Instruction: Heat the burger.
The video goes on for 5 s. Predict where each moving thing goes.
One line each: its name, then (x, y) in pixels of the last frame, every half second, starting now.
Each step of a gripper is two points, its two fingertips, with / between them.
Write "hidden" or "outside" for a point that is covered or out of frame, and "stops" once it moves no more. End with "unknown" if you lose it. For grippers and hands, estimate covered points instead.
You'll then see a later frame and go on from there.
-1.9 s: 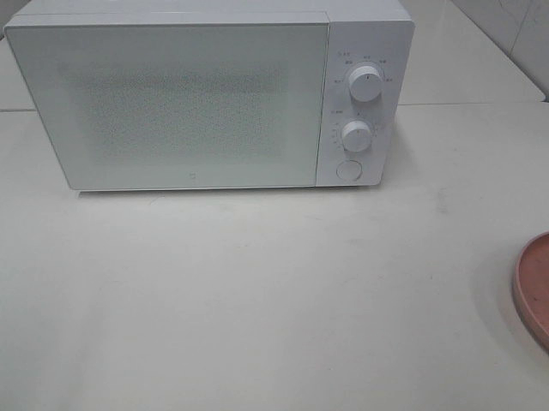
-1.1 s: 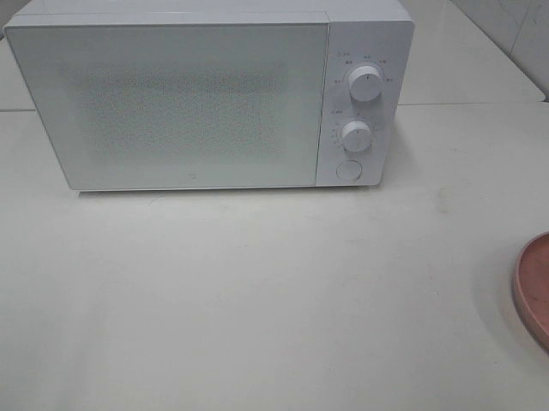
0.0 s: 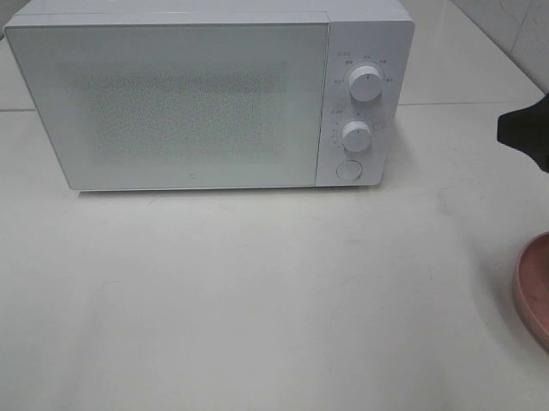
black robot gripper: (499, 135)/(501, 122) (454, 141)/(456, 129) (434, 150)/(438, 140) (407, 166)/(411, 158) (373, 198)/(377, 190) (380, 204)/(383, 195) (398, 202)/(398, 192) (412, 202)/(411, 191) (409, 207)/(407, 197) (385, 208)/(384, 199) (361, 201)/(360, 192)

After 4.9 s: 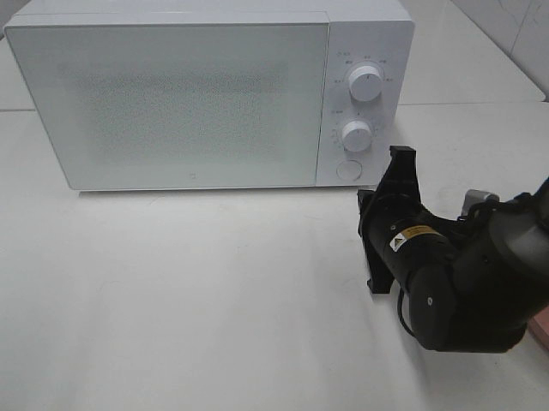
white microwave door: (178, 106) (178, 106) (178, 106) (178, 106) (178, 106) (160, 146) (110, 185) (102, 191) (96, 195) stops
black robot gripper: (362, 203)/(361, 193) (357, 192)/(356, 184) (352, 181)/(352, 174) (348, 175)/(348, 169) (346, 173)/(346, 167) (346, 171)/(346, 165) (346, 171)/(346, 165) (344, 169)/(343, 162) (344, 173)/(343, 165) (336, 199)/(337, 191) (338, 230)/(342, 221)

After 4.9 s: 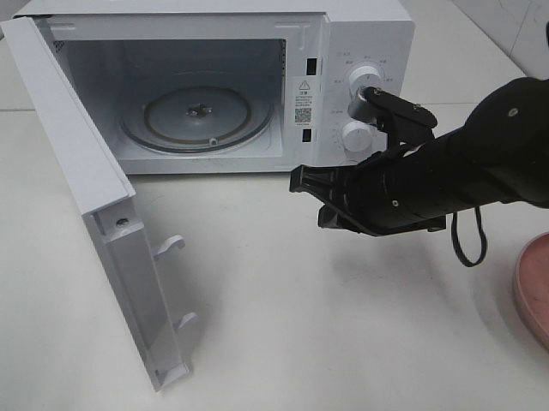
black robot gripper: (321, 223)/(324, 214) (404, 254)/(415, 247) (477, 283)/(497, 275) (494, 291)/(526, 276) (501, 287)/(535, 273) (503, 307)/(540, 288) (488, 335)/(533, 309) (498, 340)/(530, 319) (516, 336)/(528, 326) (526, 337)/(535, 327) (542, 336)/(547, 325)

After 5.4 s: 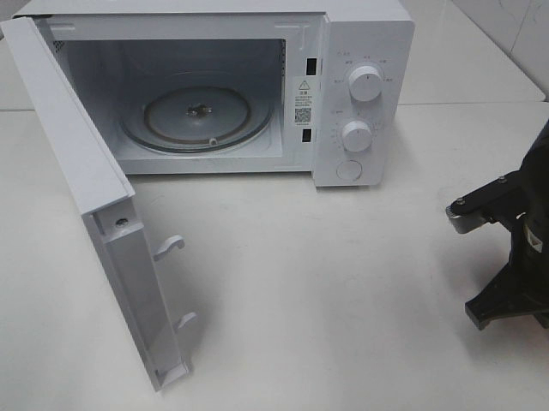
pink plate: hidden hidden hidden (531, 234) (490, 231) (450, 228) (409, 227) (368, 230) (333, 226) (305, 198) (264, 172)
burger: hidden hidden hidden (539, 194) (488, 194) (436, 194) (385, 196) (335, 201) (299, 197) (275, 170) (238, 143)
black robot gripper: (541, 323)/(547, 312) (533, 313)/(540, 301) (524, 303)/(531, 290) (513, 295)/(519, 280) (493, 290)/(498, 275) (473, 286)/(477, 270) (452, 282)/(455, 265) (425, 279)/(430, 262) (396, 267)/(401, 251) (367, 232)/(372, 217) (324, 202)/(329, 187)

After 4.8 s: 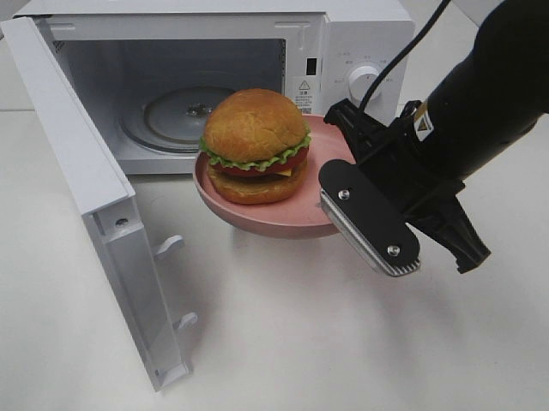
pink plate: (282, 176) (236, 167) (205, 150) (184, 133) (176, 117) (185, 108) (198, 106) stops
burger: (256, 146) (212, 137) (182, 123) (165, 105) (158, 90) (167, 81) (179, 81) stops
black robot gripper: (343, 206)/(348, 192) (296, 194)/(301, 181) (259, 175)/(264, 163) (229, 155)/(234, 144) (212, 144)/(216, 133) (210, 138)/(213, 128) (215, 138)/(218, 128) (213, 144)/(213, 122) (213, 152)/(211, 111) (233, 167)/(231, 110) (260, 177)/(260, 116)

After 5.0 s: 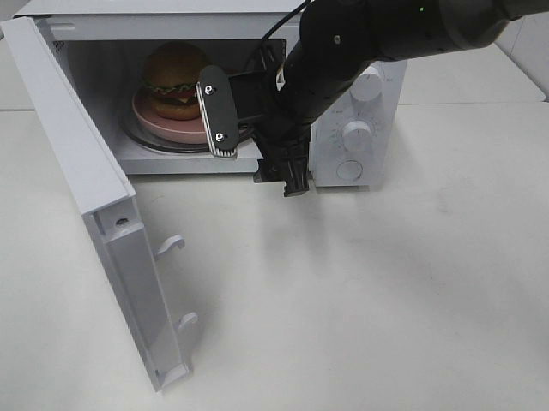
black robot gripper: (260, 177)/(260, 116) (301, 181)/(302, 120) (356, 188)/(375, 140) (417, 194)/(453, 163) (490, 204)/(520, 182) (544, 214)/(547, 189) outside outside outside outside outside

